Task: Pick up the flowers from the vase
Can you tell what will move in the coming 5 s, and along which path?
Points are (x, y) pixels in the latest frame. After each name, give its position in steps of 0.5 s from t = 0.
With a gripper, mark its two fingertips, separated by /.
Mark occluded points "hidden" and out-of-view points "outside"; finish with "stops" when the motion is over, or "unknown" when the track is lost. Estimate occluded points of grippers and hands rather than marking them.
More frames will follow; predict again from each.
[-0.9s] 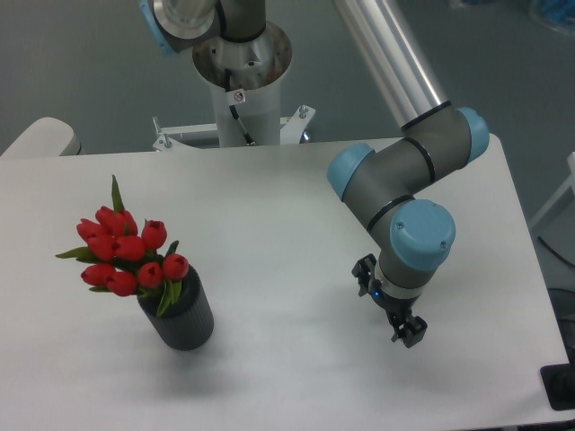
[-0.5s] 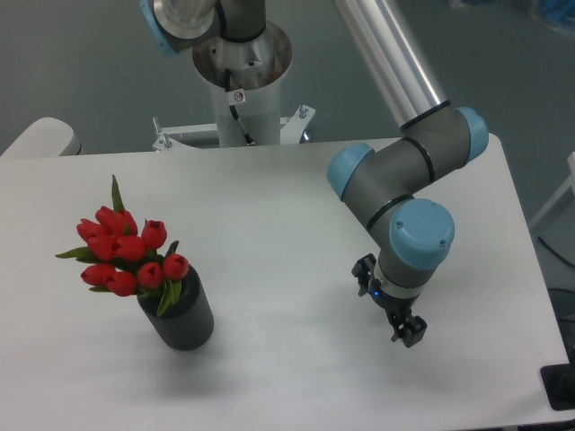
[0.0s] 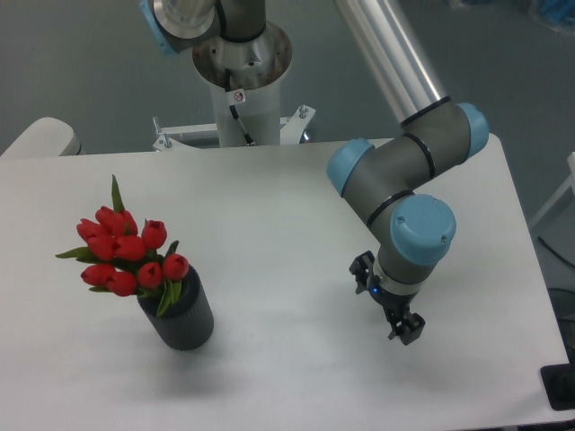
red tulip bouquet: (137, 264) (137, 264) (137, 264) (137, 264) (137, 264) (135, 266) (133, 270) (135, 269) (139, 266) (148, 256) (172, 236)
gripper: (411, 332)/(379, 292) (362, 317)/(331, 276) (296, 300)/(263, 258) (232, 303)/(203, 256) (193, 293)/(167, 245) (173, 299)/(149, 249) (162, 313)/(140, 261) (148, 305)/(139, 285) (152, 296)/(145, 281) (152, 276)/(143, 260) (180, 257)/(169, 239)

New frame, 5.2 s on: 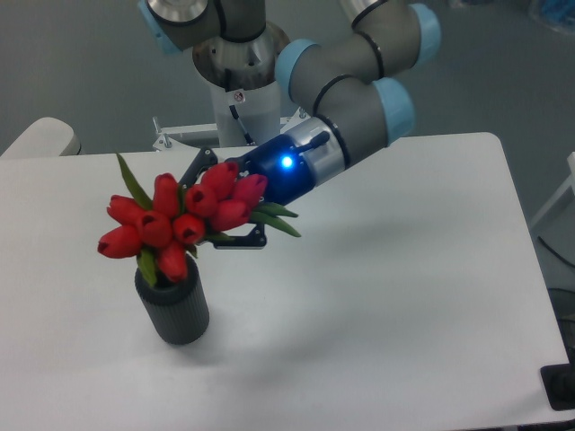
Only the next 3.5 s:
red tulip bouquet: (181, 229) (225, 218) (273, 246) (320, 273) (362, 294) (378, 295) (383, 304) (385, 305)
gripper: (190, 254)/(178, 235) (222, 248)/(209, 229) (289, 287)/(273, 271) (352, 316)/(339, 308) (384, 308)/(372, 301) (398, 299)/(388, 290) (398, 316)/(389, 307) (399, 316)/(390, 307)

